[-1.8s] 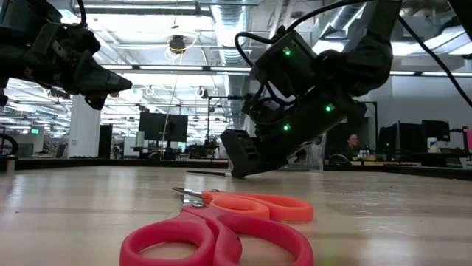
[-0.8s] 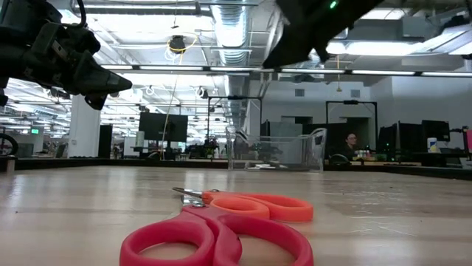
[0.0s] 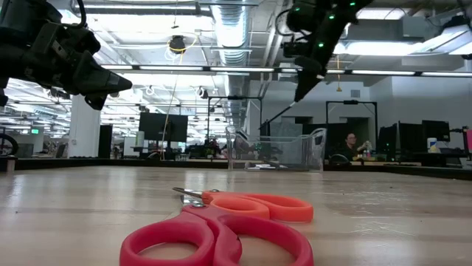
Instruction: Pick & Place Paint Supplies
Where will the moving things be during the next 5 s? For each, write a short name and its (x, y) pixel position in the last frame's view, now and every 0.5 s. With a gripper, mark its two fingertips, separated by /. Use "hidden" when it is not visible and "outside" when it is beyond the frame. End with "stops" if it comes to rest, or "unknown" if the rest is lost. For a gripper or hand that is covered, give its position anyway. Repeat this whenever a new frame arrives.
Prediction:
thin black paintbrush: (278, 115) (270, 141) (270, 151) (271, 164) (271, 164) (271, 164) (271, 164) (271, 164) hidden hidden (271, 164)
orange scissors: (249, 205) (249, 205) (249, 205) (249, 205) (249, 205) (249, 205) (249, 205) (249, 205) (280, 199) (307, 196) (332, 194)
robot's right gripper: (296, 97)/(296, 97) (282, 123)/(282, 123) (283, 133)/(283, 133) (282, 133)/(283, 132) (267, 86)/(272, 88) (249, 50)/(260, 61) (268, 19)/(286, 43) (240, 111)/(261, 127) (220, 206)/(243, 200) (290, 154)/(298, 152) (366, 128)/(356, 122)

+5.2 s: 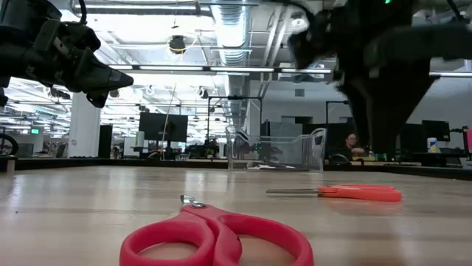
orange scissors: (342, 193) (342, 193) (342, 193) (331, 192) (336, 62) (399, 9) hidden hidden hidden hidden hidden
robot's right gripper: (371, 155)/(359, 146) (344, 177)/(334, 171) (355, 208)/(347, 201) (351, 202)/(350, 202) (336, 101)/(336, 101) outside outside outside outside outside outside

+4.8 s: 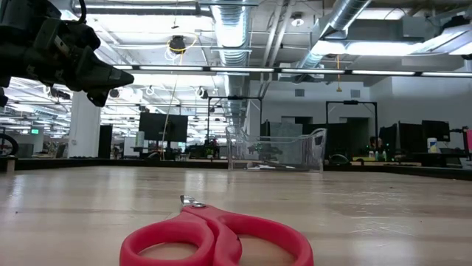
red scissors: (215, 237) (215, 237) (216, 237) (237, 235) (274, 202) (308, 97) (393, 5) hidden hidden hidden hidden
robot's right gripper: outside (398, 29)/(414, 53) (256, 121)/(281, 138) (275, 243)/(296, 233) (293, 226)/(294, 225) (317, 119)/(317, 119) (414, 15)/(414, 15) outside outside outside outside

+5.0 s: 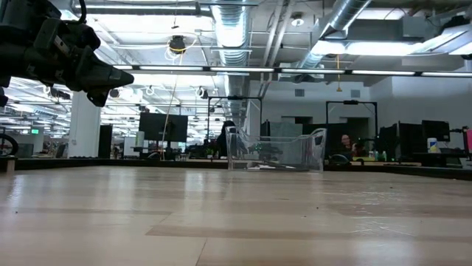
robot's right gripper: outside outside (347, 6)/(347, 6) (374, 31)/(374, 31) (375, 63)/(375, 63) (370, 68)/(370, 68) stops

